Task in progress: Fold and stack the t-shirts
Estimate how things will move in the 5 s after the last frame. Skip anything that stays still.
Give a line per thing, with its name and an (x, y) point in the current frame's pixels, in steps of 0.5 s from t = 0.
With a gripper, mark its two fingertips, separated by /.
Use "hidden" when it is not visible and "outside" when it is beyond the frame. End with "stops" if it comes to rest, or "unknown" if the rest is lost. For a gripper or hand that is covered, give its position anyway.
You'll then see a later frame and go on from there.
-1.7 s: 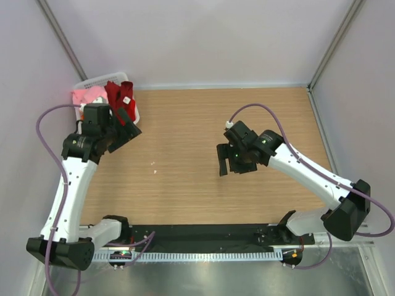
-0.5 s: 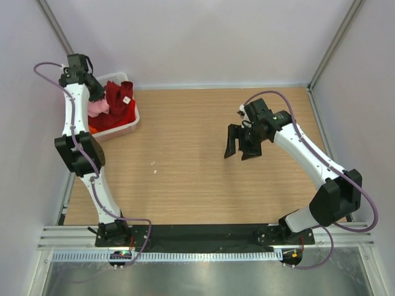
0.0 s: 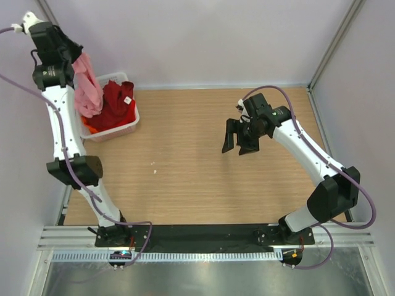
pink t-shirt: (86, 86) (116, 84) (164, 147) (184, 173) (184, 173) (182, 168) (176, 160) (180, 158) (212, 153) (252, 149) (198, 167)
robot's left gripper: (76, 43)/(76, 43) (141, 25)/(141, 25) (173, 143)/(188, 140) (163, 175)/(177, 173) (170, 175)/(179, 174) (177, 162)/(177, 162) (135, 128)/(135, 128) (104, 117)/(104, 117) (150, 117)/(150, 117) (164, 158)/(164, 158) (142, 188)/(142, 188)
robot's right gripper: (223, 151)/(239, 153) (223, 143)/(238, 146) (239, 158)/(257, 160) (218, 175)/(232, 176) (218, 177)/(225, 177) (227, 172)/(227, 172) (244, 144)/(244, 144) (258, 145)/(258, 145) (298, 107)/(298, 107) (329, 91)/(329, 91) (193, 93)/(196, 93)

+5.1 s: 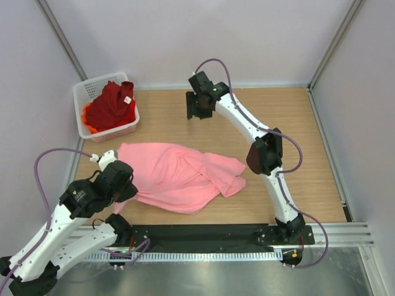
pink t-shirt: (175, 176) (170, 185) (170, 185) (170, 184) (182, 179) (197, 170) (197, 166) (197, 166) (196, 165) (197, 161) (197, 161)
robot's left gripper: (136, 188)/(136, 188) (130, 181)/(148, 175) (145, 171)/(161, 167) (142, 161)/(155, 157) (141, 152)/(153, 149) (146, 155)/(157, 153) (147, 178)/(164, 175) (150, 190)/(163, 187) (156, 187)/(156, 187) (146, 172)/(146, 172) (148, 173)/(148, 173)
robot's right gripper: (189, 118)/(200, 117) (226, 170)/(244, 169) (216, 188)/(225, 188) (223, 160)/(223, 160) (239, 132)/(239, 132) (226, 95)/(232, 97) (230, 157)/(242, 158) (227, 187)/(239, 190) (224, 188)/(234, 190) (228, 184)/(232, 185) (227, 183)/(232, 185)

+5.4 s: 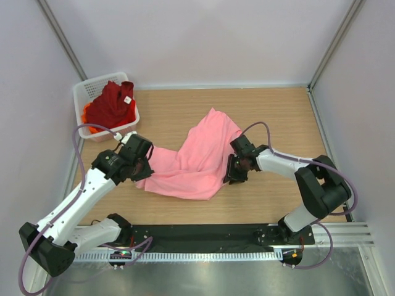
pink t-shirt: (197, 161) (199, 149) (186, 139) (198, 158) (207, 169) stops
robot's left gripper: (148, 174)/(148, 174) (140, 163)/(140, 163) (138, 115)/(138, 115) (143, 177)/(143, 177) (147, 174)/(163, 172) (140, 195)/(149, 187) (142, 199)/(149, 190) (143, 197)/(146, 195) (130, 161)/(130, 161) (128, 173)/(134, 170) (136, 172)/(143, 168)
robot's right gripper: (225, 181)/(229, 183) (239, 165)/(239, 165) (246, 113)/(246, 113) (257, 174)/(257, 174) (258, 177)/(260, 177) (244, 173)/(256, 173) (242, 179)/(253, 179) (237, 182)/(249, 183) (237, 182)/(249, 183) (244, 181)/(257, 183) (241, 195)/(250, 194)

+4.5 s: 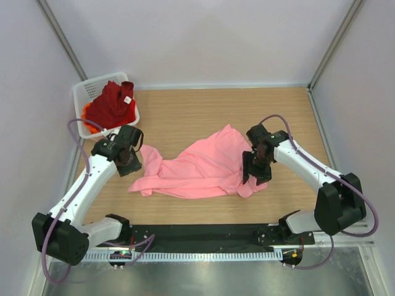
pink t-shirt: (204, 169) (204, 169) (204, 169) (204, 169) (207, 166) (214, 164) stops
robot's left gripper: (128, 172)/(135, 169) (136, 172)/(143, 169) (138, 173)/(144, 170) (138, 174)/(145, 170) (140, 175)/(150, 170) (153, 187)/(158, 184) (156, 202)/(164, 197) (159, 203)/(166, 199) (163, 201)/(169, 197) (163, 202)/(170, 196) (164, 204)/(170, 198)
robot's right gripper: (244, 183)/(256, 184) (242, 195)/(250, 194) (235, 194)/(245, 193) (247, 187)/(247, 187) (275, 166)/(275, 166) (288, 168)/(288, 168) (282, 169)/(282, 169) (277, 168)/(277, 168) (276, 167)/(276, 167) stops

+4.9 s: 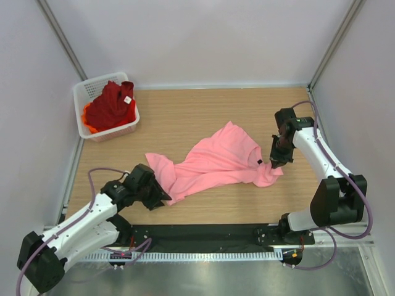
pink t-shirt: (214, 164) (214, 164) (214, 164) (214, 164) (215, 156) (199, 118) (206, 86) (193, 142) (198, 161) (199, 150) (200, 143)
robot's left gripper: (164, 203)/(170, 198) (161, 209)/(168, 202) (163, 207)/(169, 201) (167, 201)/(168, 201) (163, 177)/(163, 177) (127, 96)/(127, 96) (105, 65)/(105, 65) (126, 173)/(126, 173) (129, 185)/(129, 185) (126, 164)/(126, 164) (117, 141)/(117, 141)
robot's right gripper: (273, 167)/(273, 167) (272, 167)/(272, 167) (271, 167)/(271, 167) (272, 168)/(272, 168) (272, 156)/(272, 156) (274, 66)/(274, 66) (294, 45)/(294, 45) (260, 168)/(260, 168) (261, 187)/(261, 187) (263, 154)/(263, 154) (267, 138)/(267, 138)

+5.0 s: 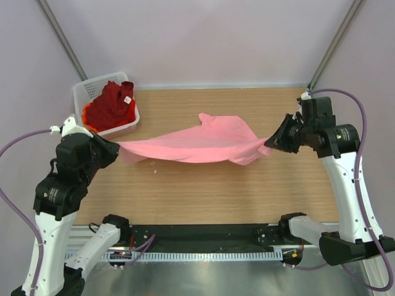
pink t-shirt: (201, 142) (201, 157) (201, 163) (201, 163) (201, 163) (201, 163) (202, 159) (206, 148) (201, 123) (235, 179) (211, 210)
robot's left gripper: (118, 143)/(118, 143) (133, 166)/(133, 166) (140, 173)/(140, 173) (144, 173)/(144, 173) (144, 172)/(144, 172) (144, 172)/(144, 172) (143, 172)/(143, 172) (131, 154)/(131, 154) (101, 122)/(101, 122) (19, 148)/(19, 148) (116, 134)/(116, 134)
robot's right gripper: (266, 144)/(266, 144) (258, 187)/(258, 187) (249, 184)/(250, 184) (248, 179)/(255, 180) (247, 190)/(256, 189) (249, 189)/(252, 189) (251, 177)/(251, 177) (270, 121)/(270, 121) (314, 74)/(314, 74) outside (293, 110)/(293, 110)

